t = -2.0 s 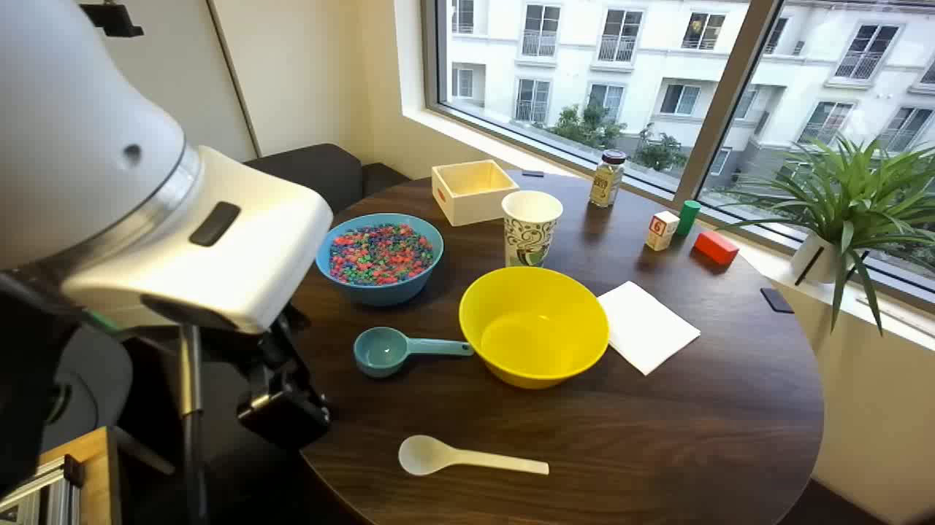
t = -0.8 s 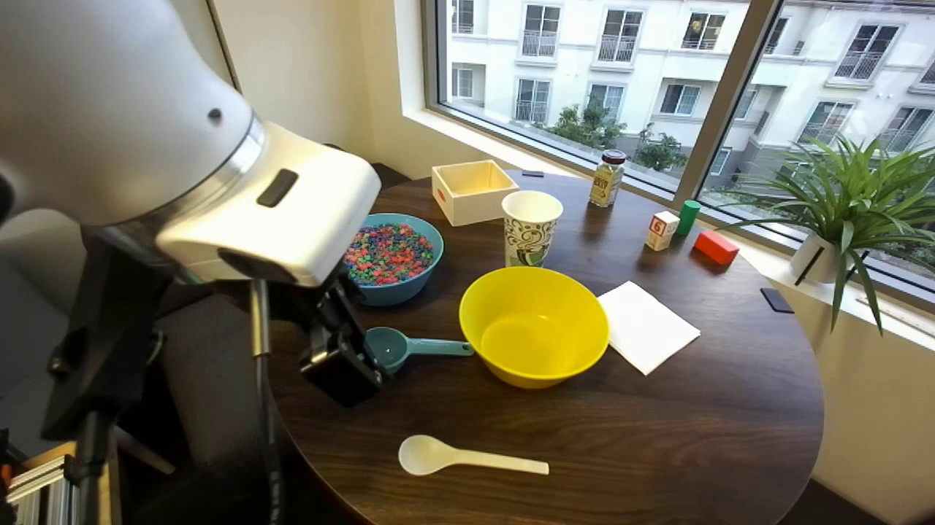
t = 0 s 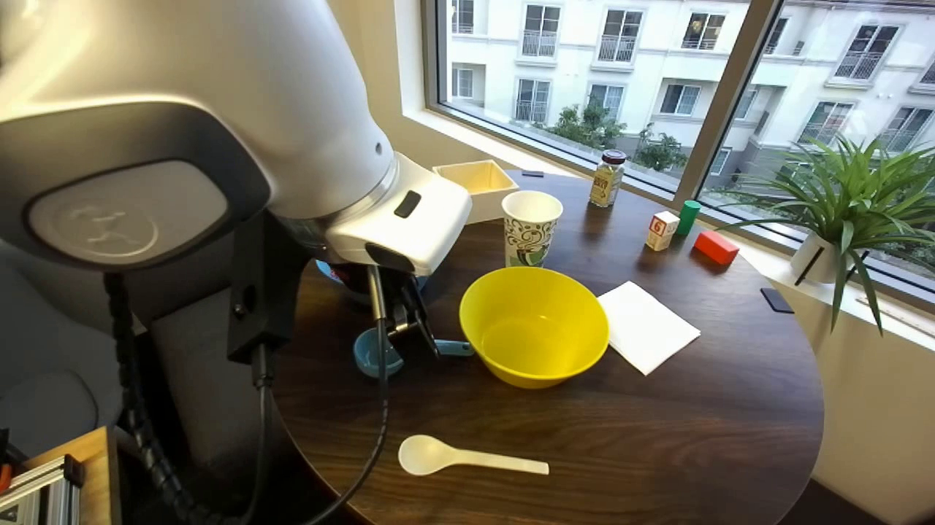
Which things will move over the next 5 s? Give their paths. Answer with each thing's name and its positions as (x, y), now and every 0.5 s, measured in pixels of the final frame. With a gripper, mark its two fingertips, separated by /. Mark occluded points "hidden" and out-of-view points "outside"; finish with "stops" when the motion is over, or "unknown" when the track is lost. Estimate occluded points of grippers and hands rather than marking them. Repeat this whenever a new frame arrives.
teal measuring scoop: (400, 350) (400, 350) (400, 350) (398, 349) (394, 346) (390, 344) (379, 336) (371, 295) (388, 259) (406, 239) (408, 229)
gripper: (430, 355)/(410, 292) (431, 370)/(418, 309) (448, 372)/(432, 314) (450, 368)/(438, 329) (450, 357)/(445, 342) (442, 349)/(437, 335) (431, 343)/(425, 329) (423, 298)/(416, 286) (448, 238)/(440, 229) (454, 223)/(447, 215) (455, 221)/(448, 213)

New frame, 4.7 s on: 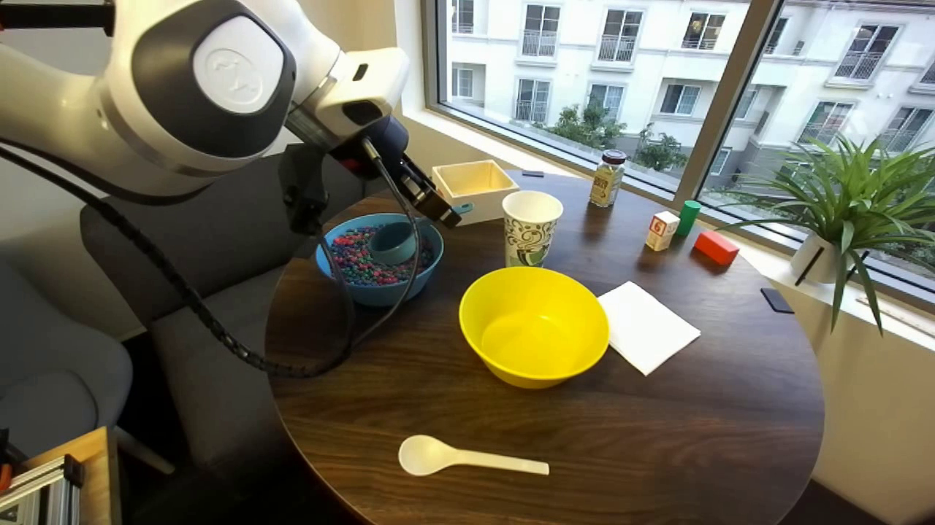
gripper: (454, 223)/(447, 215) (453, 208)/(445, 201) (449, 191)/(442, 185) (447, 197)/(441, 192) (456, 208)/(450, 204) (455, 213)/(450, 211) (453, 210)/(448, 208) (443, 208)/(440, 207) stops

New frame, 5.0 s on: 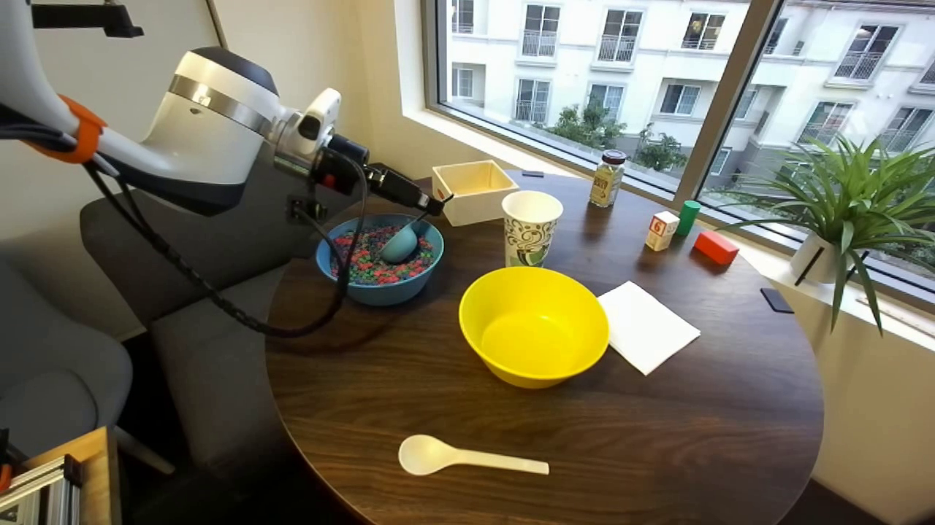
gripper: (441, 208)/(439, 208) (442, 205)/(439, 206) (444, 207)/(442, 208) (446, 209)/(445, 209) (449, 213)/(448, 212) (450, 214)/(450, 212) (450, 206)/(450, 205) (450, 191)/(449, 192) (441, 205)/(440, 207) stops

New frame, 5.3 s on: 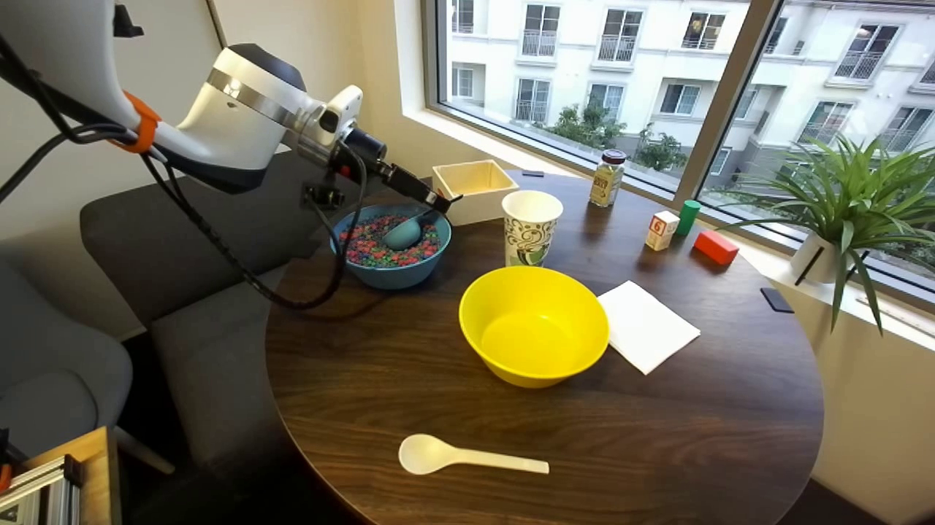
teal measuring scoop: (413, 227) (415, 225) (415, 223) (413, 220) (413, 215) (410, 213) (411, 216) (415, 217) (416, 215) (410, 206) (403, 213)
gripper: (449, 206)/(448, 206) (450, 207)/(449, 205) (450, 206)/(450, 204) (447, 202)/(447, 199) (447, 193)/(445, 192) (440, 189)/(438, 189) (441, 192)/(439, 192) (449, 198)/(446, 197) (449, 196)/(446, 194) (439, 171)/(437, 172) (431, 169)/(430, 173)

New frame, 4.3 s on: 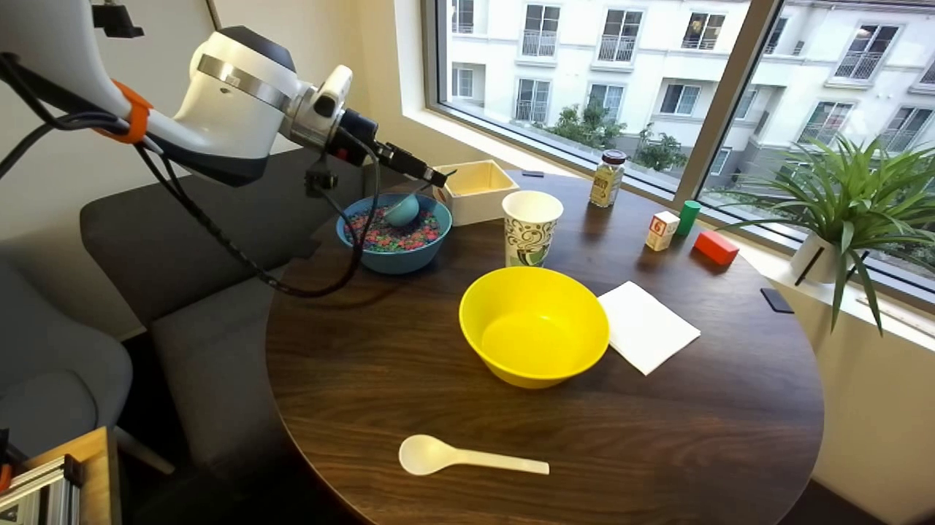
teal measuring scoop: (412, 204) (406, 210) (399, 217) (397, 217) (398, 215) (400, 217) (402, 217) (405, 217) (410, 215) (415, 211) (415, 206)

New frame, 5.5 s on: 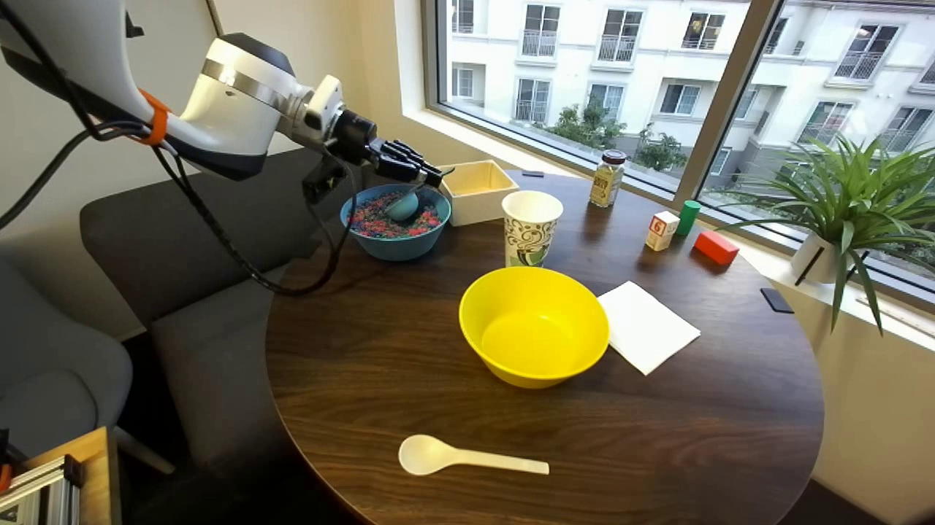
teal measuring scoop: (411, 201) (409, 199) (409, 193) (406, 188) (400, 178) (398, 177) (429, 189) (460, 201) (491, 210) (524, 195) (542, 179)
gripper: (440, 180)/(442, 176) (442, 181)/(441, 175) (440, 174)/(439, 167) (442, 172)/(441, 166) (439, 155)/(439, 148) (436, 155)/(436, 149) (450, 156)/(451, 149) (510, 165)/(515, 159) (545, 156)/(551, 154) (574, 131)/(577, 133) (582, 106)/(586, 112)

